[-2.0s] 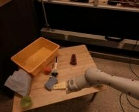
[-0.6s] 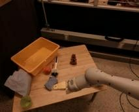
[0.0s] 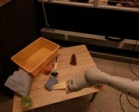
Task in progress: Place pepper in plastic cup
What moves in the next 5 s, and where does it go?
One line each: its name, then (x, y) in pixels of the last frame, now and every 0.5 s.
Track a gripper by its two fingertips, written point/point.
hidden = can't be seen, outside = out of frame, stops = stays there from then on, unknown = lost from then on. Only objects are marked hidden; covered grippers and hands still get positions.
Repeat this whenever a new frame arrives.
robot's right gripper: (53, 89)/(65, 91) (53, 89)/(65, 91) (53, 89)/(65, 91) (53, 88)/(65, 91) (58, 80)/(70, 82) (72, 61)/(83, 66) (81, 57)/(90, 63) (81, 58)/(90, 63) (81, 58)/(91, 63) (71, 62)/(87, 63) (75, 68)/(91, 69)

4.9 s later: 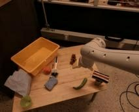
green pepper: (81, 85) (81, 85) (81, 85) (81, 85) (81, 85) (81, 85) (81, 85) (81, 85) (80, 85) (76, 83) (66, 85)
robot's right gripper: (73, 67)/(90, 68) (79, 71)/(94, 73) (75, 73)/(91, 75) (78, 78)/(93, 82) (77, 81)/(92, 85) (77, 81)/(91, 86) (75, 81)/(89, 85) (77, 82)/(85, 85) (80, 84)/(81, 84) (78, 82)/(79, 82) (68, 83)/(69, 83)

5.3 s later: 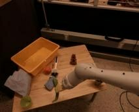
green pepper: (56, 89) (41, 99) (37, 102) (36, 100) (32, 94) (22, 85) (17, 87) (19, 91) (20, 93) (20, 96) (22, 96)
robot's right gripper: (57, 89)/(58, 89) (38, 100)/(39, 100) (38, 100)/(39, 100) (38, 100)/(39, 100) (33, 94)/(34, 93) (22, 82)/(23, 81) (17, 89)/(17, 88) (19, 90)/(19, 89) (20, 93)/(20, 92) (20, 95)/(20, 94) (21, 96)/(21, 95)

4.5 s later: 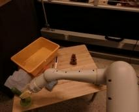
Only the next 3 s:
green pepper: (20, 96) (22, 96) (23, 96) (23, 95) (22, 96) (22, 96) (21, 96)
robot's right gripper: (20, 95)/(20, 94) (21, 96)/(21, 95) (23, 95)/(23, 94) (25, 93)/(25, 92) (25, 93)/(25, 92) (23, 95)/(23, 94) (19, 100)/(22, 91)

